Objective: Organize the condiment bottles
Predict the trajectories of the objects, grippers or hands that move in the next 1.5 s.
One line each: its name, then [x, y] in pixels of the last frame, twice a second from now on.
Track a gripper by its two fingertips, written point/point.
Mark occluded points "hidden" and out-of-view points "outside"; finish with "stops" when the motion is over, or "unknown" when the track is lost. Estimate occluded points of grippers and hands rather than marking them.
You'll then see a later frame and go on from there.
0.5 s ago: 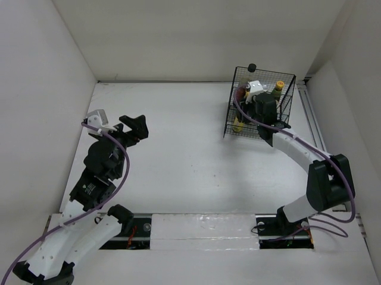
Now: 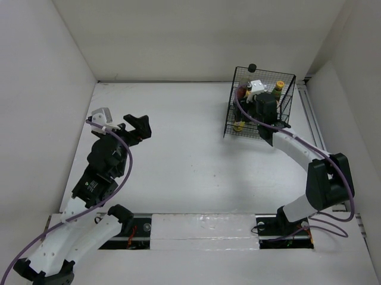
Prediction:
robot's right gripper: [233, 111]/[245, 108] [231, 101]/[251, 95] [184, 146]/[194, 126] [164, 191]/[168, 171]

